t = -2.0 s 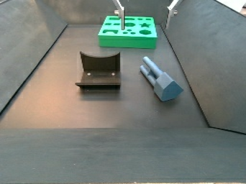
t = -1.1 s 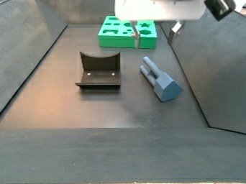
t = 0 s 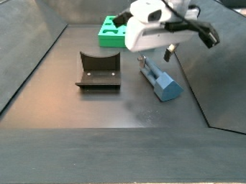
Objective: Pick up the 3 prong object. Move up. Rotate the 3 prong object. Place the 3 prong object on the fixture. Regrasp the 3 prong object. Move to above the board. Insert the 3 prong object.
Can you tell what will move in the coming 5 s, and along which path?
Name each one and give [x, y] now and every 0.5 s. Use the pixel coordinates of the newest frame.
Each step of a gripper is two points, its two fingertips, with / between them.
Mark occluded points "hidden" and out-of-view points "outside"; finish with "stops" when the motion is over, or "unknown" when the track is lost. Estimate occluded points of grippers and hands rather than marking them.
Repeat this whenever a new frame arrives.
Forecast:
blue 3 prong object: [161, 80] [161, 80] [168, 79] [170, 78] [171, 75] [173, 68] [175, 64] [175, 63] [166, 64] [153, 61] [141, 56]
gripper: [143, 67]/[164, 61] [144, 75]/[163, 69] [149, 74]/[158, 71] [151, 74]/[160, 71] [150, 73]/[159, 71] [151, 64]/[161, 62] [149, 60]/[160, 58] [150, 60]/[163, 58] [150, 58]/[164, 59] [150, 57]/[164, 60] [151, 56]/[163, 61]

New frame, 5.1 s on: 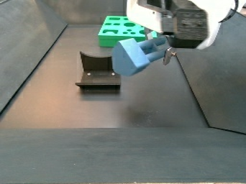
blue 3 prong object: [139, 55] [136, 49] [135, 45] [135, 41] [140, 39] [145, 40] [151, 40] [155, 41] [154, 49] [151, 61] [148, 67]
gripper: [151, 56]/[163, 62] [153, 55]/[161, 62] [155, 55]/[159, 63] [157, 55]/[156, 62] [159, 56]/[154, 62] [161, 57]/[152, 61] [163, 58]/[150, 59] [163, 59]/[150, 58] [162, 66]/[149, 66] [159, 80]/[147, 80] [165, 83]/[138, 83]

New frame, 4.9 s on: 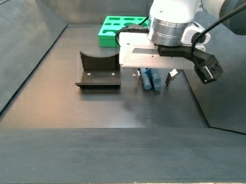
gripper: [165, 84]/[138, 84] [168, 73]/[139, 72] [172, 59]/[141, 57] [170, 57]/[143, 61] [166, 54]/[147, 64] [161, 52]/[152, 67] [156, 51]/[158, 68] [151, 51]/[163, 68] [147, 52]/[168, 67] [144, 53]/[171, 65] [142, 55]/[173, 63]

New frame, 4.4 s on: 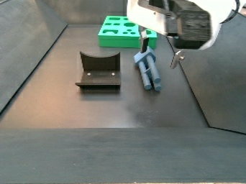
gripper: [144, 53]/[171, 66] [142, 55]/[173, 63] [141, 57]/[172, 61] [141, 64]/[171, 66] [140, 76]/[168, 78] [139, 84]/[166, 86] stops

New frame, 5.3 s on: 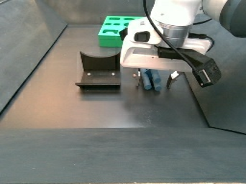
blue 3 prong object: [148, 67] [148, 67] [150, 62] [153, 57] [156, 50] [159, 36] [156, 24] [144, 24] [132, 25] [119, 18] [105, 10]
gripper: [139, 85]/[166, 86] [139, 85]/[166, 86] [146, 85]/[158, 86] [148, 74]/[160, 75] [149, 61]/[163, 63] [152, 45]/[167, 46] [153, 28]/[168, 30] [136, 31]/[149, 32] [125, 32]/[137, 33] [113, 32]/[126, 33] [97, 23]/[113, 24]

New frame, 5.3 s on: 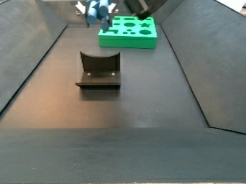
blue 3 prong object: [99, 10] [99, 21] [99, 40] [99, 50] [100, 54] stops
gripper: [91, 25]/[106, 24] [92, 40]/[107, 39] [94, 63]/[107, 63] [93, 76]/[105, 76] [85, 74]/[112, 73] [81, 57]/[111, 56] [77, 35]/[109, 34] outside outside stops

